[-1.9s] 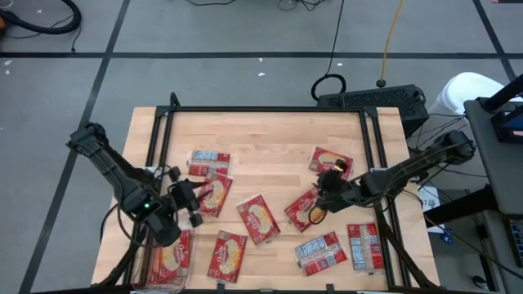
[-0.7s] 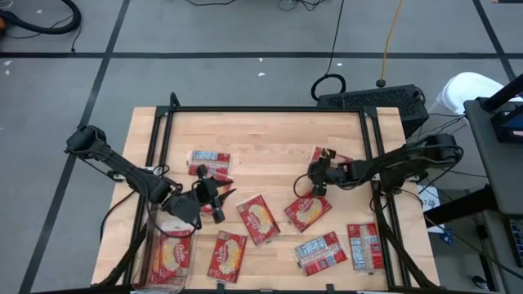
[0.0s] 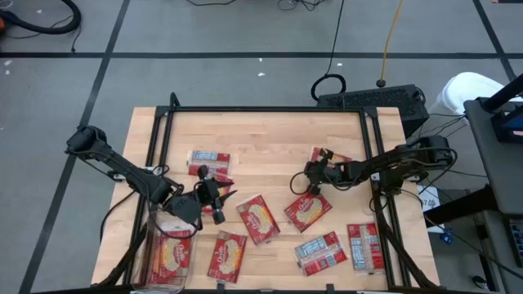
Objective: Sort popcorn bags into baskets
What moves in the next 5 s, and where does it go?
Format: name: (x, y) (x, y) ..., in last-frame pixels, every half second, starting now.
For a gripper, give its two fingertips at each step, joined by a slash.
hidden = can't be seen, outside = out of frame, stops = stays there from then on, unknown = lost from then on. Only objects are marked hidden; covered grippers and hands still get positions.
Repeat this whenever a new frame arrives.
red popcorn bag: (330, 164) (301, 182) (296, 193) (294, 193) (292, 194) (284, 194) (264, 192) (236, 197) (199, 214) (176, 225) (173, 233)
robot's left gripper: (235, 183)/(237, 190) (245, 183)/(247, 190) (266, 201)/(266, 214) (281, 198)/(281, 211) (282, 197)/(282, 200) (274, 195)/(274, 195) (248, 192)/(248, 192) (220, 199)/(220, 199) (184, 214)/(184, 215) (161, 232)/(161, 232) (155, 239)/(155, 239)
robot's right gripper: (305, 167)/(305, 167) (286, 199)/(286, 199) (286, 209)/(286, 209) (285, 209)/(285, 209) (282, 207)/(282, 207) (290, 194)/(292, 187) (298, 203)/(299, 195) (302, 209)/(303, 201) stops

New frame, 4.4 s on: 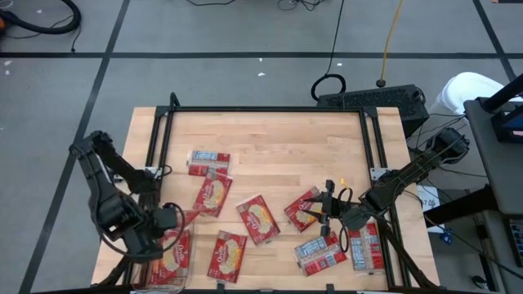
red popcorn bag: (177, 223) (174, 232) (171, 240) (168, 249) (167, 250) (167, 251) (167, 252) stops
robot's left gripper: (165, 229)/(165, 230) (155, 237)/(155, 238) (156, 245)/(156, 246) (154, 255)/(154, 262) (166, 249)/(167, 256) (174, 252)/(174, 253) (171, 266)/(171, 268) (173, 251)/(173, 253) (209, 218)/(209, 220) (239, 229)/(239, 231) (243, 232)/(243, 234)
robot's right gripper: (302, 209)/(303, 201) (302, 209)/(303, 201) (302, 209)/(303, 201) (302, 209)/(303, 201) (302, 209)/(303, 201) (302, 210)/(303, 201) (302, 210)/(303, 201) (302, 210)/(303, 202) (297, 220)/(299, 212) (281, 233)/(285, 224) (284, 223)/(289, 210)

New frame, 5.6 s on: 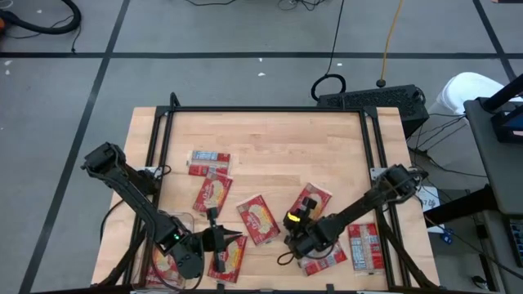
red popcorn bag: (309, 206) (303, 223) (296, 238) (293, 239) (291, 240) (288, 237) (287, 236) (286, 237) (284, 236) (275, 213) (271, 203)
robot's left gripper: (243, 232)/(243, 234) (250, 224)/(250, 226) (270, 244)/(268, 257) (276, 242)/(274, 256) (280, 236)/(277, 254) (282, 236)/(280, 245) (281, 240)/(281, 242) (281, 238)/(281, 240) (277, 242)/(277, 244) (271, 210)/(272, 212) (269, 191)/(270, 192)
robot's right gripper: (289, 216)/(289, 214) (287, 241)/(287, 241) (286, 258)/(286, 258) (286, 257)/(286, 257) (283, 250)/(283, 250) (279, 241)/(279, 241) (277, 240)/(277, 238) (292, 249)/(293, 236) (308, 253)/(310, 240) (296, 230)/(300, 218) (282, 195)/(289, 186)

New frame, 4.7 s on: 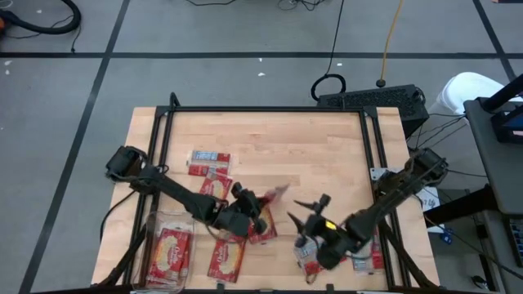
red popcorn bag: (270, 198) (271, 205) (272, 212) (268, 226) (266, 236) (267, 237) (269, 231) (274, 216) (278, 201) (276, 197) (268, 199)
robot's left gripper: (268, 197)/(269, 199) (271, 190)/(272, 192) (268, 218)/(267, 220) (256, 242)/(255, 241) (256, 245)/(255, 244) (257, 245)/(255, 245) (258, 239)/(257, 239) (246, 216)/(248, 223) (240, 200)/(244, 212) (235, 198)/(239, 213) (237, 204)/(239, 216)
robot's right gripper: (288, 210)/(294, 199) (282, 197)/(288, 187) (294, 225)/(297, 214) (289, 230)/(290, 221) (281, 225)/(279, 210) (276, 224)/(273, 210) (273, 226)/(271, 223) (282, 215)/(281, 215) (291, 191)/(291, 191) (285, 197)/(285, 196) (275, 199)/(275, 198)

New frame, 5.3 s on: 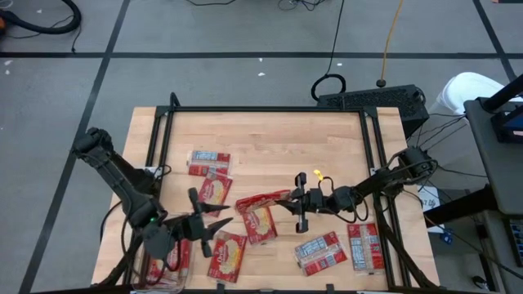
red popcorn bag: (264, 200) (261, 199) (258, 200) (255, 202) (236, 209) (206, 218) (178, 229) (172, 235) (171, 241) (171, 248) (170, 252)
robot's left gripper: (231, 206)/(234, 217) (230, 203)/(233, 214) (234, 193)/(240, 212) (248, 205)/(248, 207) (227, 206)/(227, 207) (201, 206)/(200, 207) (169, 227)/(169, 229) (153, 236)/(152, 238) (152, 240)/(151, 243) (151, 251)/(150, 254) (152, 249)/(151, 255)
robot's right gripper: (275, 199)/(275, 198) (273, 198)/(273, 197) (270, 196)/(270, 195) (269, 198)/(269, 196) (264, 208)/(264, 196) (263, 212)/(264, 202) (264, 215)/(265, 204) (267, 223)/(267, 212) stops

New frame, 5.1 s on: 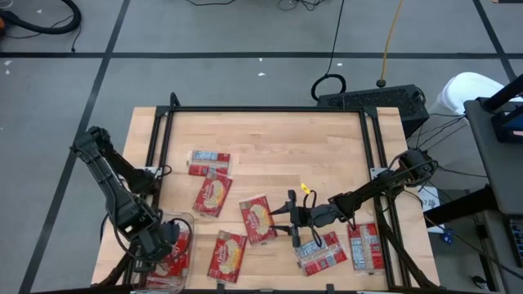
red popcorn bag: (258, 220) (258, 220) (258, 220) (258, 220) (258, 220) (258, 215) (259, 213) (259, 213) stops
robot's left gripper: (154, 247)/(153, 254) (153, 224)/(154, 233) (198, 199)/(200, 208) (228, 196)/(232, 204) (237, 197)/(239, 205) (237, 198)/(239, 207) (236, 198)/(239, 206) (233, 197)/(236, 205) (233, 198)/(236, 206) (238, 199)/(241, 207) (248, 214)/(248, 224)
robot's right gripper: (268, 225)/(268, 214) (268, 225)/(268, 214) (268, 225)/(268, 214) (269, 239)/(270, 227) (264, 244)/(265, 234) (269, 233)/(270, 224) (280, 224)/(281, 215) (278, 230)/(279, 220) (282, 226)/(284, 213) (280, 218)/(280, 214) (279, 212)/(279, 212)

